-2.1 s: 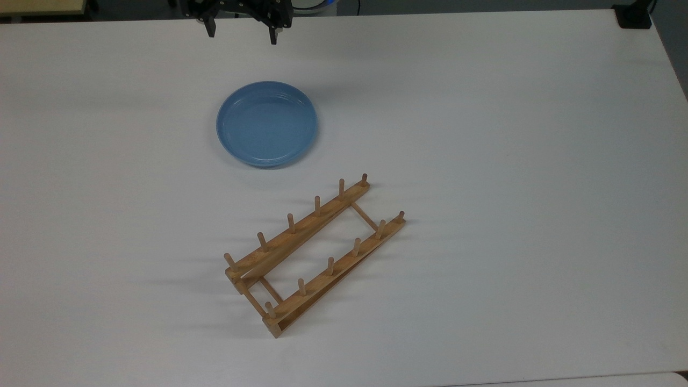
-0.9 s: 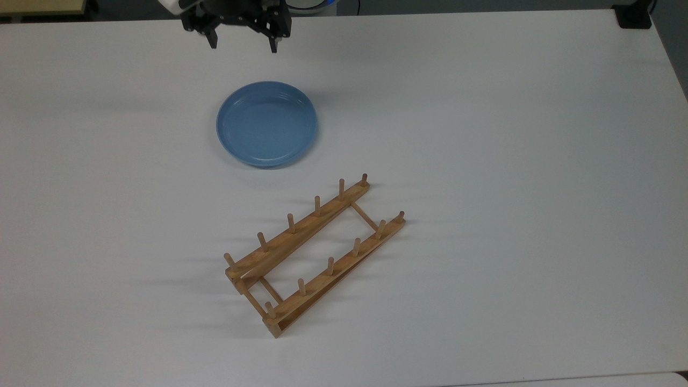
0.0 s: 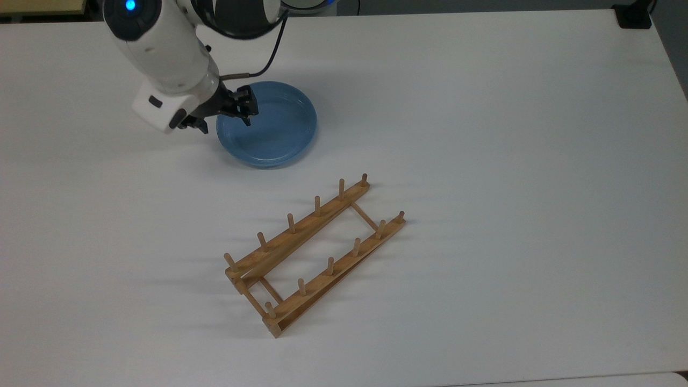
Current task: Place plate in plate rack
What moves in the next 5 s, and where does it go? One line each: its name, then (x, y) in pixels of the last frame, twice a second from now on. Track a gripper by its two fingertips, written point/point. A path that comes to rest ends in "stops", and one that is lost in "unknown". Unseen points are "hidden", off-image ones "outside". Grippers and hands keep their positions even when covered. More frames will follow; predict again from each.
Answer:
blue plate: (267, 124) (267, 124) (267, 124) (269, 133) (263, 131) (247, 122) (247, 139) (280, 176) (310, 190) (329, 200) (340, 211)
gripper: (208, 128)/(247, 121) (202, 139)/(232, 131) (208, 144)/(231, 138) (222, 143)/(224, 143) (212, 141)/(215, 140) (179, 113)/(182, 112) (173, 119)/(177, 119) (213, 138)/(216, 140) (255, 156)/(259, 156) (286, 173)/(289, 173) (292, 183)/(300, 185)

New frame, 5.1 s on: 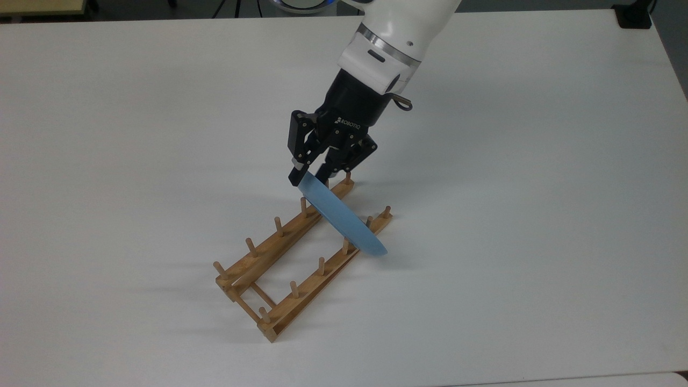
blue plate: (342, 213) (341, 202) (353, 197) (361, 193) (361, 193) (361, 193) (358, 198) (348, 207) (337, 216) stops
gripper: (294, 183)/(311, 187) (316, 170)/(369, 182) (322, 126)/(373, 132) (291, 116)/(343, 124) (318, 107)/(370, 110) (367, 118)/(415, 131) (368, 144)/(411, 167) (333, 157)/(377, 184) (294, 166)/(336, 195) (294, 161)/(339, 188) (292, 104)/(344, 118)

